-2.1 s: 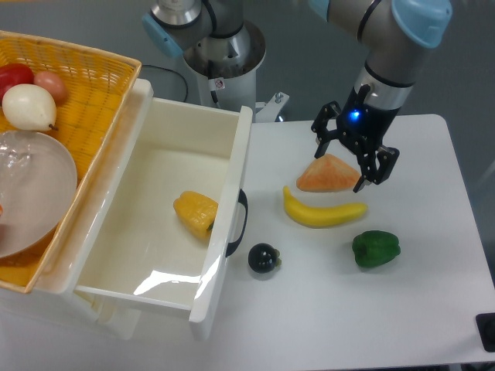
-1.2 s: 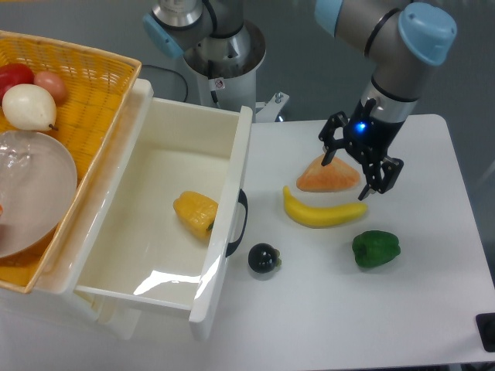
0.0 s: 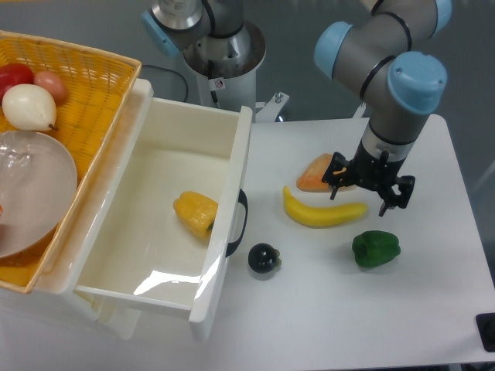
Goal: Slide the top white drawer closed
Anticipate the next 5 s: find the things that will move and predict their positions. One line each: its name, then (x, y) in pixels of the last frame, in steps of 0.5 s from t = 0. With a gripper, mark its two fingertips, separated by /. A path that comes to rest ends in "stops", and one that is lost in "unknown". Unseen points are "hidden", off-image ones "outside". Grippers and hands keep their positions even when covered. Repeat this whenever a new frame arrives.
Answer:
white drawer with black handle: (167, 214) (167, 214) (167, 214) (167, 214) (167, 214) (167, 214) (164, 213) (157, 214) (151, 216) (146, 215) (140, 213)
yellow bell pepper: (197, 215) (197, 215) (197, 215) (197, 215) (197, 215) (197, 215) (193, 214) (185, 213) (176, 215) (170, 214) (160, 211)
gripper: (382, 211)/(338, 193) (351, 231)/(305, 227) (330, 246)/(285, 240) (323, 249)/(278, 243) (314, 252)/(270, 244) (307, 253)/(263, 245) (301, 252)/(257, 243) (294, 247)/(250, 238) (282, 245)/(238, 235) (277, 245)/(233, 234) (266, 244)/(222, 232)

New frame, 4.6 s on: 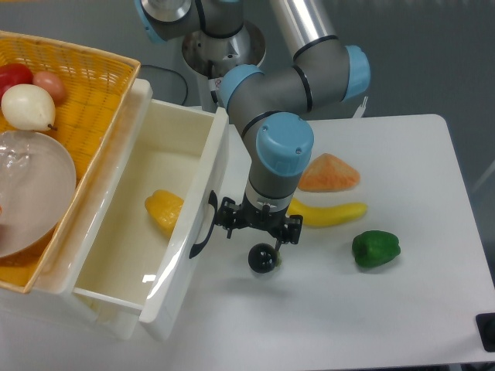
white drawer with black handle: (145, 215) (138, 213) (130, 210) (122, 208) (116, 207) (110, 205) (108, 204) stops
yellow bell pepper: (169, 213) (158, 210) (147, 208) (137, 205) (131, 204) hidden hidden hidden hidden hidden hidden
gripper: (277, 245)/(233, 234) (264, 243)/(221, 231) (251, 242)/(208, 228) (242, 240)/(199, 225) (233, 241)/(190, 225) (222, 241)/(180, 224) (219, 242)/(177, 224) (218, 241)/(175, 224) (215, 241)/(173, 223) stops

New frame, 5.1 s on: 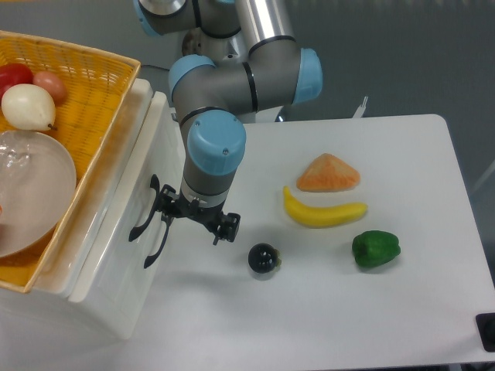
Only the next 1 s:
gripper: (214, 240)/(172, 223) (231, 240)/(188, 223) (297, 225)/(258, 199)

